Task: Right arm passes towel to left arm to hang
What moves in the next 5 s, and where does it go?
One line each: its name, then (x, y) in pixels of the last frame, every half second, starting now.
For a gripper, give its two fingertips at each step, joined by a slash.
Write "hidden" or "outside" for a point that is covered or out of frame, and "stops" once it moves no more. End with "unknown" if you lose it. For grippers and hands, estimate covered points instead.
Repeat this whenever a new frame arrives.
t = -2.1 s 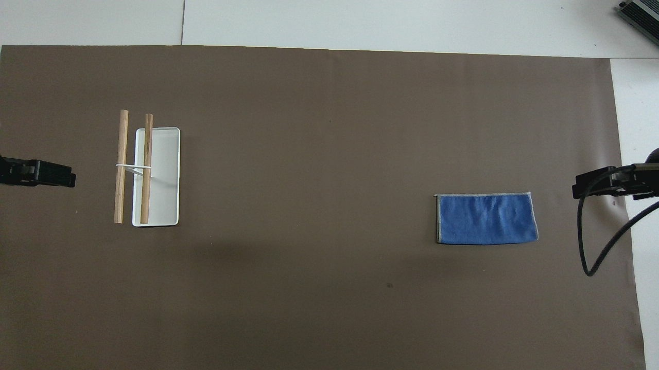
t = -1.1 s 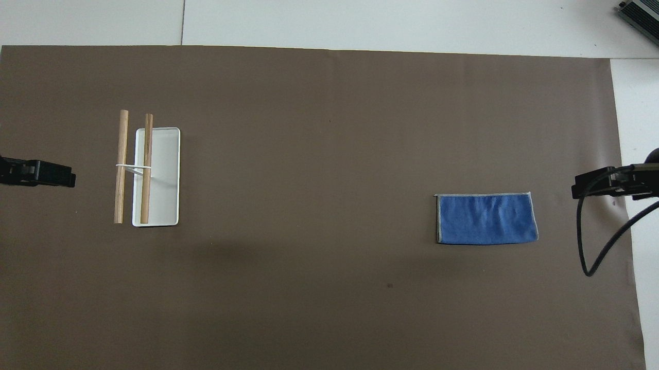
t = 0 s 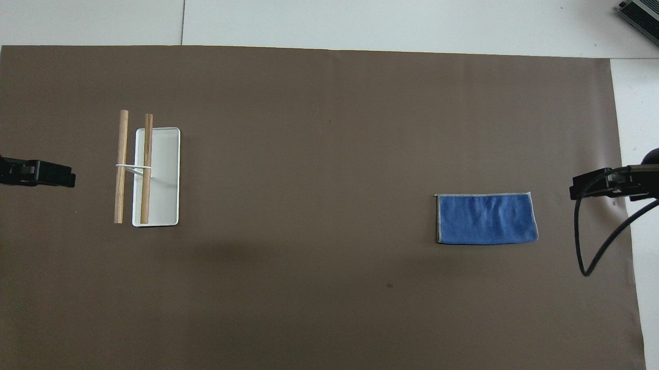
blue towel: (487, 219) (487, 219) (487, 219) (487, 219) (487, 219) (487, 219) (487, 218) (484, 215) (481, 200) (475, 162) (446, 147)
robot's right gripper: (630, 194)/(575, 192) (631, 193)/(575, 192) (630, 193)/(575, 191) (586, 182)/(538, 183) (530, 195)/(493, 198) (520, 206)/(485, 211) (514, 211)/(484, 215) (497, 210)/(495, 210) (500, 194)/(499, 194) (488, 158)/(486, 158) (458, 142)/(458, 141)

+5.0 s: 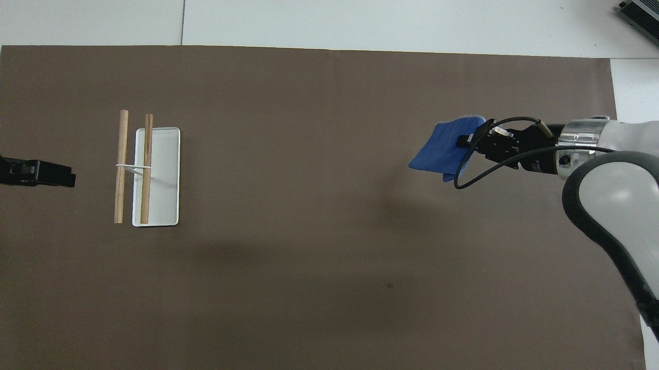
blue towel: (447, 147) (422, 145) (369, 141) (323, 140) (301, 138) (293, 140) (285, 142) (286, 141) (287, 142) (264, 143) (208, 148)
robot's left gripper: (69, 180)/(13, 179) (76, 180)/(20, 178) (153, 164)/(103, 184) (193, 125)/(167, 171) (229, 104)/(225, 156) (245, 105)/(246, 155) (258, 105)/(259, 152) (262, 117)/(262, 138) (261, 126)/(261, 127) (253, 122)/(253, 124) (180, 124)/(180, 125)
robot's right gripper: (460, 142)/(459, 141) (416, 132)/(415, 131) (363, 129)/(363, 128) (340, 129)/(340, 127) (318, 131)/(319, 129) (310, 132)/(311, 130) (306, 133)/(307, 131) (306, 134)/(306, 132) (306, 134)/(307, 131) (327, 153)/(332, 118) (365, 153)/(358, 119)

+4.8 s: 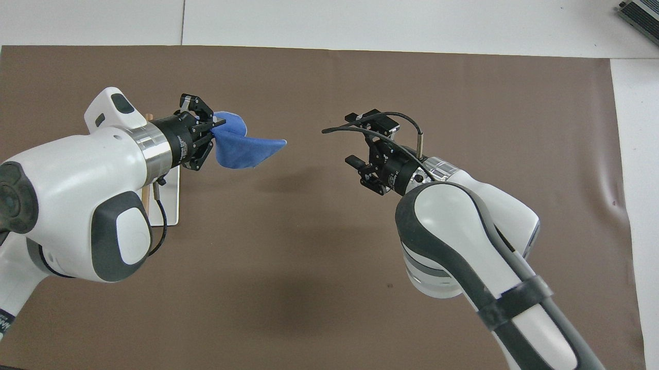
blue towel: (244, 144) (172, 153) (115, 158) (106, 162) (110, 160) (117, 156) (136, 148) (159, 139) (131, 149) (119, 147) (125, 150)
robot's left gripper: (223, 120)/(223, 122) (142, 134)/(142, 135) (74, 142)/(74, 143) (60, 143)/(60, 144) (82, 133)/(82, 134) (83, 122)/(83, 123) (117, 117)/(117, 118) (125, 125)/(125, 126) (82, 135)/(82, 136) (57, 140)/(57, 141) (72, 129)/(72, 130)
robot's right gripper: (348, 156)/(348, 117) (391, 149)/(377, 120) (449, 147)/(418, 134) (531, 154)/(491, 146) (614, 174)/(563, 165) (656, 196)/(601, 183) (655, 196)/(601, 183) (650, 195)/(595, 184) stops

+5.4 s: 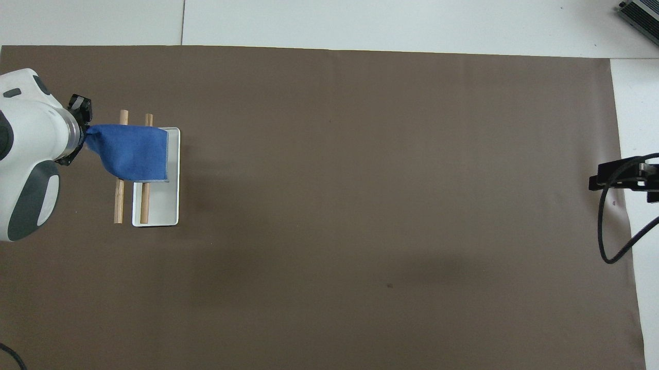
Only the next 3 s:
robot's left gripper: (86, 128)/(86, 129) (74, 113)/(69, 132) (61, 85)/(55, 129) (57, 75)/(44, 120) (63, 114)/(20, 145) (60, 153)/(4, 157) (63, 160)/(2, 160)
robot's right gripper: (648, 195)/(594, 184) (648, 195)/(594, 184) (648, 195)/(594, 184) (647, 194)/(592, 184) (645, 191)/(588, 185) (649, 180)/(591, 174) (647, 181)/(589, 175)

